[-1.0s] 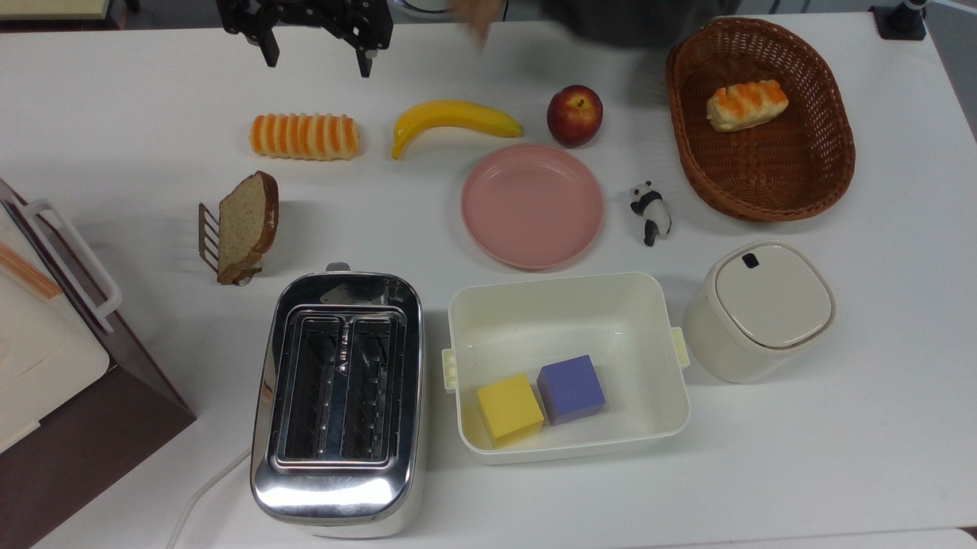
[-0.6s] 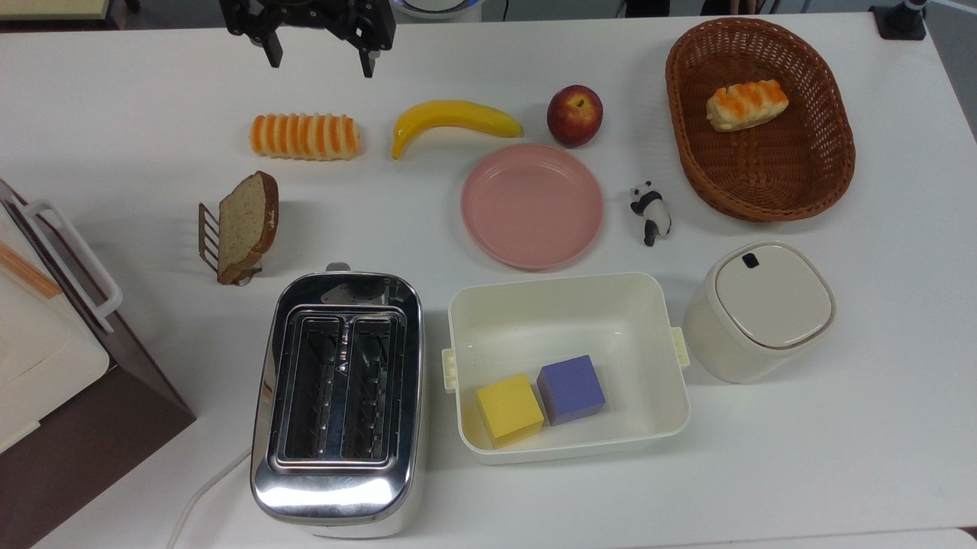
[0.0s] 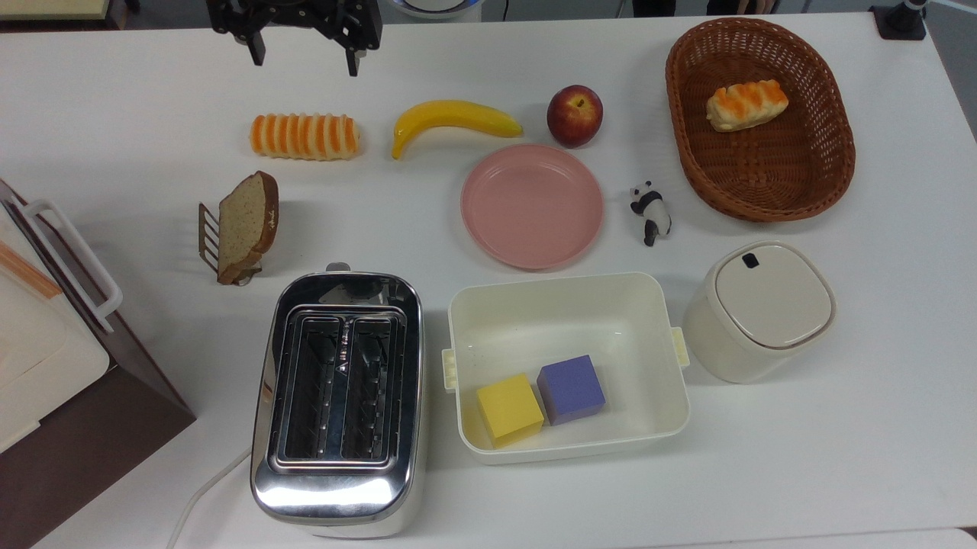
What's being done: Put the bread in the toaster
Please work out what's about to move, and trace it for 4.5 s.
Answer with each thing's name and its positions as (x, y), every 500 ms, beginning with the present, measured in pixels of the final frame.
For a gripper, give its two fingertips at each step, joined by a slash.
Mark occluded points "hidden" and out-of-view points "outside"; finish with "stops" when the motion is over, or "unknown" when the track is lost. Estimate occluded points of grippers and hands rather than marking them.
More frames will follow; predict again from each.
slice of bread: (247, 227) (247, 227) (247, 227) (245, 228) (235, 227) (221, 220) (230, 252) (299, 301) (366, 346) (374, 364)
gripper: (264, 58)/(351, 68) (211, 112)/(297, 121) (203, 165)/(282, 172) (220, 199)/(278, 202) (238, 203)/(248, 203) (204, 179)/(216, 181) (227, 200)/(240, 203) (301, 243)/(313, 245) (369, 294)/(381, 296) (339, 289)/(408, 299)

